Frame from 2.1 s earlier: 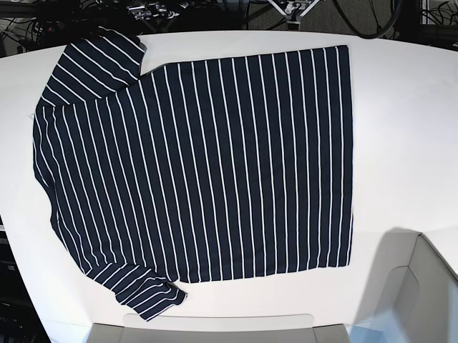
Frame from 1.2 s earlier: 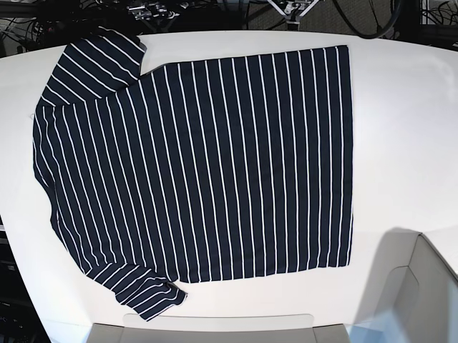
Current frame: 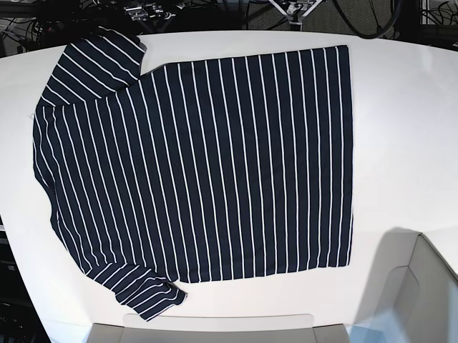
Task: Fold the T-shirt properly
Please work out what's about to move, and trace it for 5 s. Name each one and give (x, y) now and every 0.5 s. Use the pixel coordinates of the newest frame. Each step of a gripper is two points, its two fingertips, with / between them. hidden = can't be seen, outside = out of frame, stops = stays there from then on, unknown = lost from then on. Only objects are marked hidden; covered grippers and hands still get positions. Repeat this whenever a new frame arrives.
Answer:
left gripper: outside outside outside outside outside outside outside outside (86, 38)/(93, 37) (60, 49)/(66, 48) (56, 71)/(62, 70)
right gripper: outside outside outside outside outside outside outside outside (346, 19)/(359, 19) (350, 28)/(360, 29) (352, 31)/(361, 32)

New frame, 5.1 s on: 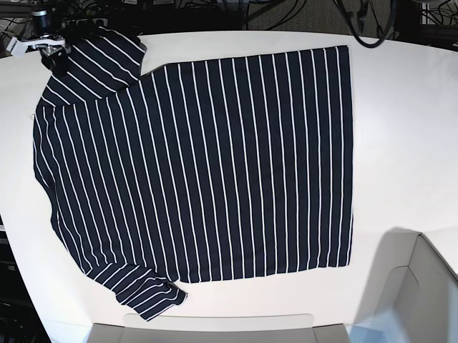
navy striped T-shirt: (195, 168) (195, 168) (195, 168) (195, 168) (195, 168) (205, 163) (216, 165) (218, 184) (220, 189) (221, 194) (222, 197)
left gripper: (57, 76)/(63, 75) (76, 80)/(83, 78) (78, 79)/(85, 78) (83, 84)/(88, 82) (90, 81)/(94, 79) (91, 81)/(94, 80) (91, 102)/(93, 100) (95, 140)/(97, 139) (109, 163)/(112, 162) (113, 179)/(116, 177) (114, 193)/(117, 192)
right gripper: (352, 31)/(361, 32) (354, 47)/(364, 47) (349, 66)/(358, 65) (340, 69)/(347, 69) (334, 72)/(339, 73) (353, 69)/(356, 69) (377, 81)/(380, 82) (387, 129)/(390, 130) (379, 149)/(382, 151) (375, 165)/(378, 166) (376, 174)/(379, 175)

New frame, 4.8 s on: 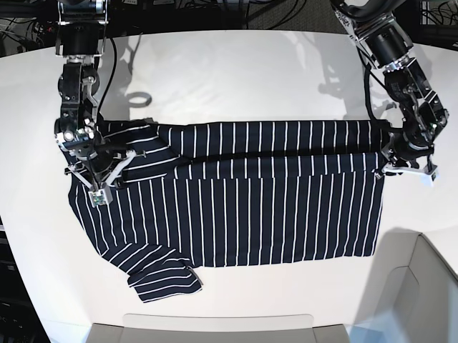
navy striped T-shirt: (221, 196) (222, 198) (223, 199) (223, 199) (223, 199) (220, 196) (222, 174) (222, 157) (222, 138) (220, 134) (220, 134)
left gripper: (116, 188)/(119, 186) (111, 201)/(114, 199) (104, 211)/(118, 210) (91, 219)/(112, 219) (98, 186)/(102, 184) (99, 164)/(102, 162) (104, 139)/(107, 138) (100, 127)/(103, 126) (90, 117)/(93, 116) (86, 135)/(91, 133) (90, 195)/(97, 192)
right gripper: (377, 171)/(380, 173) (374, 177)/(377, 179) (379, 180)/(387, 184) (383, 182)/(395, 189) (345, 162)/(352, 166) (344, 149)/(348, 151) (353, 110)/(356, 112) (355, 84)/(358, 85) (366, 56)/(369, 58) (372, 72)/(378, 75) (380, 88)/(387, 92)

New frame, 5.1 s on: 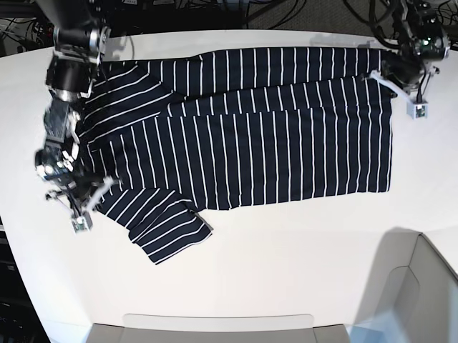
left gripper: (91, 207)/(98, 204) (100, 201)/(104, 199) (89, 199)/(97, 197) (94, 232)/(107, 231) (103, 231)/(118, 224) (113, 227)/(129, 217) (122, 229)/(140, 218) (122, 229)/(140, 218) (124, 229)/(139, 220) (131, 235)/(135, 232) (130, 247)/(134, 244)
right gripper: (381, 91)/(389, 96) (379, 90)/(386, 94) (379, 96)/(386, 101) (376, 93)/(383, 98) (376, 94)/(383, 98) (379, 128)/(387, 134) (383, 180)/(392, 188) (374, 187)/(383, 198) (368, 185)/(376, 195) (370, 186)/(373, 189) (371, 177)/(374, 180)

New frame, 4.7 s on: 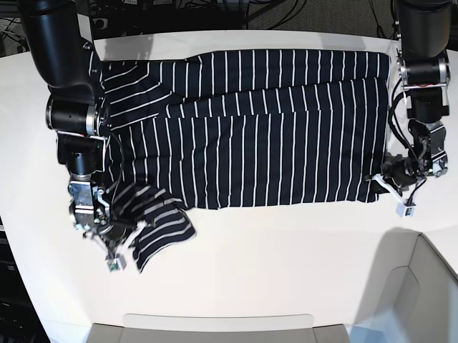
navy striped T-shirt: (216, 134) (213, 135) (211, 132) (215, 127) (215, 116) (216, 106) (217, 103) (217, 99) stops
left gripper: (132, 246)/(136, 243) (128, 247)/(132, 245) (132, 242)/(136, 239) (110, 222)/(114, 219) (99, 194)/(103, 192) (90, 168)/(94, 166) (89, 149)/(93, 147) (88, 130)/(92, 128) (89, 120)/(93, 118) (91, 117)/(95, 115) (94, 118)/(98, 116)
right gripper: (370, 186)/(373, 189) (372, 170)/(374, 174) (387, 163)/(390, 166) (389, 152)/(392, 154) (392, 128)/(395, 131) (393, 108)/(396, 110) (390, 98)/(392, 101) (386, 89)/(389, 92) (381, 83)/(385, 87) (375, 78)/(381, 84) (376, 78)/(383, 84)

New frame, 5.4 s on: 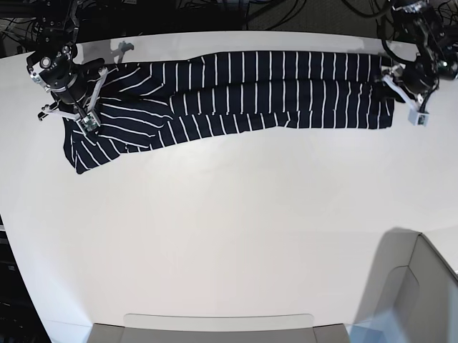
navy striped T-shirt: (218, 99) (221, 104) (223, 100) (225, 96) (210, 95) (199, 96) stops
left gripper: (94, 118)/(98, 116) (95, 120)/(99, 118) (99, 119)/(103, 116) (104, 117)/(107, 115) (105, 116)/(109, 114) (105, 116)/(109, 114) (105, 116)/(109, 114) (105, 116)/(109, 114) (93, 117)/(102, 114) (73, 117)/(90, 114) (66, 106)/(82, 104)
right gripper: (376, 89)/(380, 94) (380, 101)/(383, 104) (377, 96)/(380, 98) (375, 90)/(377, 92) (331, 102)/(334, 105) (261, 112)/(264, 115) (246, 112)/(250, 116) (247, 104)/(252, 112) (266, 96)/(272, 107) (297, 91)/(303, 104) (296, 91)/(301, 104)

